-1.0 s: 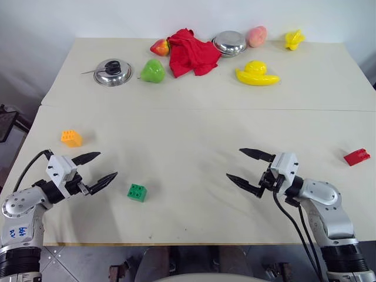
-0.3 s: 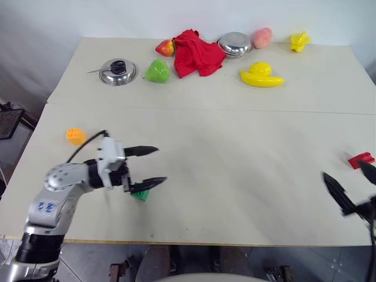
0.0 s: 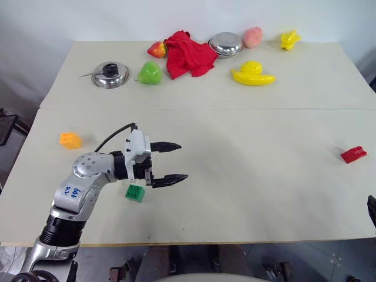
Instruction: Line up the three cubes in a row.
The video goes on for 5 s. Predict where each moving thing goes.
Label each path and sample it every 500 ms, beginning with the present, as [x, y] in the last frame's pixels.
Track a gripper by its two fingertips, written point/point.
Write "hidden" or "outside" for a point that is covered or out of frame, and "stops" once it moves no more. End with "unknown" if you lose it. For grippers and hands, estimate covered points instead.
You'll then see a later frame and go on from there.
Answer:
red toy block: [354, 155] [357, 155] [355, 153] [322, 157] [283, 161] [249, 164] [246, 164] [248, 165] [247, 164] [251, 166] [252, 166]
green toy block: [135, 193] [137, 193] [136, 193] [135, 193] [135, 193] [133, 193] [132, 194] [134, 193] [132, 194] [140, 184] [167, 175]
left gripper: [182, 147]/[189, 176] [183, 146]/[192, 174] [175, 149]/[186, 177] [171, 150]/[181, 178] [165, 152]/[175, 179] [163, 153]/[170, 182] [103, 146]/[121, 167] [72, 187]/[90, 204] [135, 181]/[132, 210] [143, 178]/[145, 192] [170, 168]/[171, 185]
right gripper: [375, 185]/[370, 196] [375, 148]/[347, 163] [367, 143]/[341, 156] [326, 150]/[312, 161] [283, 154]/[276, 167] [243, 154]/[247, 173] [260, 134]/[258, 166] [250, 161]/[247, 197] [267, 179]/[269, 214] [282, 186]/[279, 219] [289, 184]/[282, 216]

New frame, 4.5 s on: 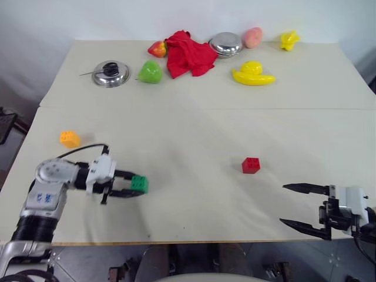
green toy block: [140, 184] [167, 175] [194, 166] [201, 162] [204, 162] [206, 162] [205, 163] [206, 163] [205, 163] [202, 163] [201, 163]
orange toy block: [70, 139] [71, 139] [72, 138] [66, 141] [71, 138] [73, 137] [71, 138] [71, 137] [142, 135] [159, 153] [154, 157]
left gripper: [143, 178]/[145, 192] [170, 168]/[171, 185] [198, 157]/[197, 178] [157, 147]/[163, 168] [67, 164]/[94, 173] [37, 171]/[71, 169] [53, 135]/[88, 131] [62, 137]/[79, 133] [143, 128]/[147, 142] [162, 146]/[162, 159] [157, 150]/[157, 166]
right gripper: [282, 186]/[279, 219] [289, 184]/[282, 216] [295, 182]/[286, 212] [281, 168]/[271, 199] [251, 152]/[244, 186] [244, 152]/[239, 187] [243, 150]/[237, 184] [244, 150]/[236, 184] [274, 164]/[266, 197] [280, 175]/[270, 207] [283, 175]/[272, 207]

